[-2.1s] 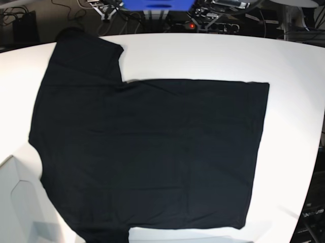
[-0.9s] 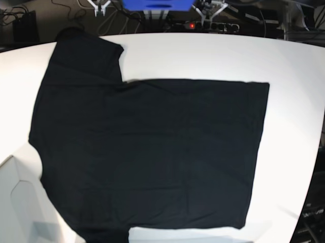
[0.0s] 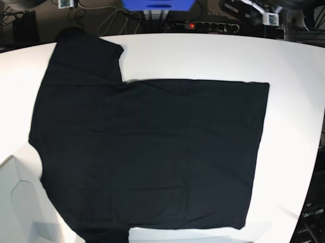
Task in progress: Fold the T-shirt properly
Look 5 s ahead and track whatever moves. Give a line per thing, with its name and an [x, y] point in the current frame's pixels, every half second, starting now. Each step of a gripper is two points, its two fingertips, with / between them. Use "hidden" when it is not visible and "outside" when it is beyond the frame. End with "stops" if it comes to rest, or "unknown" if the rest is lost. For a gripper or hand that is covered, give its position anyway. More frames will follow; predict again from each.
robot's left gripper: [251, 21]/[250, 21] [289, 71]/[272, 73] [273, 90]/[259, 95] [272, 87]/[258, 92] [258, 88]/[254, 89] [257, 87]/[254, 87] [255, 86]/[255, 86] [255, 83]/[255, 84] [268, 86]/[268, 86] [272, 109]/[271, 109] [267, 102]/[266, 102]
robot's right gripper: [76, 6]/[75, 6] [67, 37]/[53, 38] [67, 41]/[52, 42] [68, 43]/[54, 45] [70, 50]/[56, 52] [64, 56]/[49, 58] [65, 56]/[50, 57] [58, 57]/[57, 57] [53, 77]/[52, 77] [48, 111]/[47, 111] [61, 93]/[56, 95]

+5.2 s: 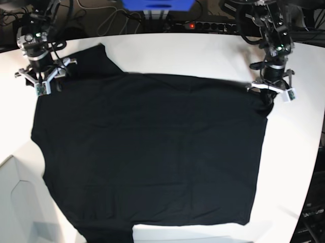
black T-shirt: [144, 145] [144, 145] [144, 145] [144, 145] [144, 145] [144, 145] [143, 144] [143, 141] [143, 142] [143, 142] [145, 152]
robot's left gripper: [267, 103]/[267, 103] [266, 103]/[266, 103] [264, 101]/[264, 101] [264, 99]/[263, 100] [264, 99]/[263, 100] [264, 99]/[263, 99] [271, 96]/[270, 96] [271, 94]/[271, 94] [271, 94]/[271, 94] [272, 95]/[271, 95] [275, 100]/[275, 100]
robot's right gripper: [61, 89]/[47, 92] [62, 84]/[48, 88] [59, 84]/[58, 84] [56, 82]/[41, 86] [60, 74]/[46, 78] [50, 75]/[48, 76] [43, 80]/[41, 80] [58, 70]/[46, 73] [60, 64]/[48, 67] [48, 69]/[47, 70] [43, 99]/[41, 99]

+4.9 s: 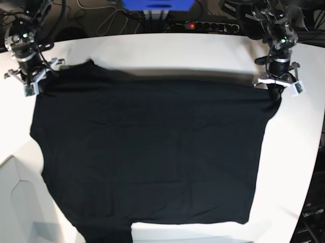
black T-shirt: [144, 149] [145, 157] [146, 161] [148, 165] [148, 169] [147, 170] stops
robot's left gripper: [275, 98]/[275, 98] [276, 107]/[276, 107] [279, 121]/[279, 121] [271, 127]/[270, 127] [272, 132]/[272, 133] [271, 135]/[271, 136] [273, 146]/[273, 147] [268, 151]/[268, 151] [279, 148]/[265, 158] [272, 130]/[259, 139] [264, 135]/[261, 137]
robot's right gripper: [44, 89]/[43, 89] [40, 117]/[39, 117] [50, 140]/[48, 140] [66, 160]/[65, 161] [64, 172]/[63, 172] [66, 173]/[65, 173] [66, 176]/[65, 176] [66, 176]/[65, 176] [70, 175]/[61, 176] [67, 160]/[53, 163] [50, 131]/[38, 133]

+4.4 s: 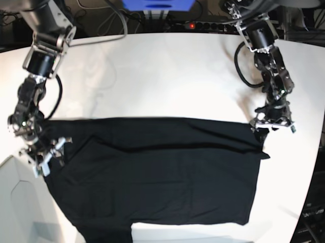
black T-shirt: [146, 172] [146, 172] [147, 170] [150, 166] [147, 161] [144, 148] [143, 141] [143, 131] [142, 121] [142, 110] [142, 106]
robot's left gripper: [274, 132]/[261, 141] [265, 134]/[260, 138] [262, 132]/[261, 133] [267, 121]/[266, 121] [276, 127]/[275, 128] [274, 109]/[274, 110] [272, 94]/[271, 95] [271, 70]/[270, 71] [267, 54]/[266, 54] [277, 51]/[267, 59] [300, 96]/[287, 106]
robot's right gripper: [67, 166]/[53, 169] [54, 134]/[41, 136] [46, 129]/[34, 129] [38, 123]/[36, 123] [18, 149]/[16, 149] [17, 145]/[15, 145] [24, 118]/[22, 118] [25, 78]/[23, 78] [30, 55]/[28, 55] [35, 55]/[22, 57] [37, 106]/[22, 108]

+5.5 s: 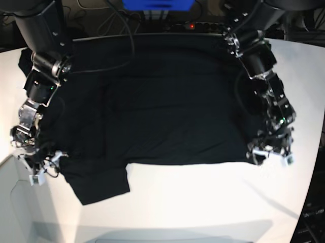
black T-shirt: [142, 106] [142, 106] [142, 106] [142, 106] [141, 103] [141, 94] [140, 80] [140, 78] stops
robot's left gripper: [275, 151]/[259, 159] [265, 157]/[250, 165] [252, 161]/[250, 162] [251, 161]/[250, 162] [254, 166]/[253, 166] [272, 145]/[271, 145] [274, 109]/[273, 110] [270, 93]/[270, 93] [268, 84]/[266, 86] [273, 81]/[262, 88] [272, 81]/[261, 88]
robot's right gripper: [60, 168]/[47, 169] [57, 163]/[46, 161] [62, 165]/[50, 163] [62, 164]/[55, 163] [45, 168]/[43, 167] [38, 150]/[36, 150] [31, 117]/[30, 117] [34, 102]/[33, 102] [44, 94]/[34, 95] [43, 127]/[29, 128] [64, 139]/[52, 140]

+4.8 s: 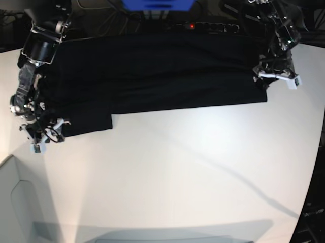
robot's right gripper: [62, 142]/[49, 143] [60, 136]/[58, 137] [55, 137]/[54, 137] [43, 102]/[42, 102] [42, 70]/[41, 70] [43, 67]/[41, 68] [39, 86]/[38, 86] [37, 70]/[36, 70] [39, 76]/[28, 76] [50, 76]/[38, 78] [82, 77]/[71, 81]

